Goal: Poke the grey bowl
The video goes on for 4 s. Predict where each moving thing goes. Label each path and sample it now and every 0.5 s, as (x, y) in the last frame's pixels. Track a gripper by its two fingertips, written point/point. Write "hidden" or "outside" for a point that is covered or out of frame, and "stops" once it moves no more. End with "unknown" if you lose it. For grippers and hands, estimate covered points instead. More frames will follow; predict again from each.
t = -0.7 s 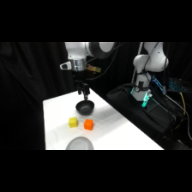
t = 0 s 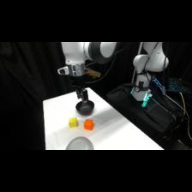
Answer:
robot gripper: (85, 104)/(79, 98) (78, 113)/(73, 107) (72, 123)/(69, 115) (70, 130)/(68, 124) (74, 138)/(73, 136) (81, 147)/(80, 145) (82, 148)/(81, 146) (81, 140)/(78, 136) (80, 130)/(74, 122)

